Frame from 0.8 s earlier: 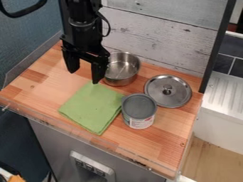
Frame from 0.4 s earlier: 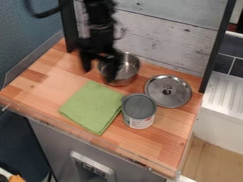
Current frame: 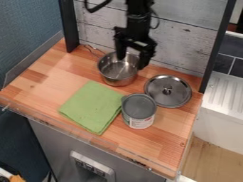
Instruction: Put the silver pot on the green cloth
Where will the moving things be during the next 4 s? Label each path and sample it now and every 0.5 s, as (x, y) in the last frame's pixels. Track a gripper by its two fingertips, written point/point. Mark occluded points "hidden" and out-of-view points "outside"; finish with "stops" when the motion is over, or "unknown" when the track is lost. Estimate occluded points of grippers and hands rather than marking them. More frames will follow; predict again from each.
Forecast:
silver pot: (118, 68) (118, 68) (118, 68) (115, 67) (106, 65) (86, 77) (77, 94) (86, 101) (90, 103)
black robot gripper: (120, 59)/(140, 69) (122, 66)/(141, 77) (124, 73)/(138, 83) (125, 73)/(132, 78) (118, 64)/(122, 66) (96, 71)/(101, 73) (86, 90)/(91, 93) (93, 99)/(100, 103) (95, 101)/(105, 106)

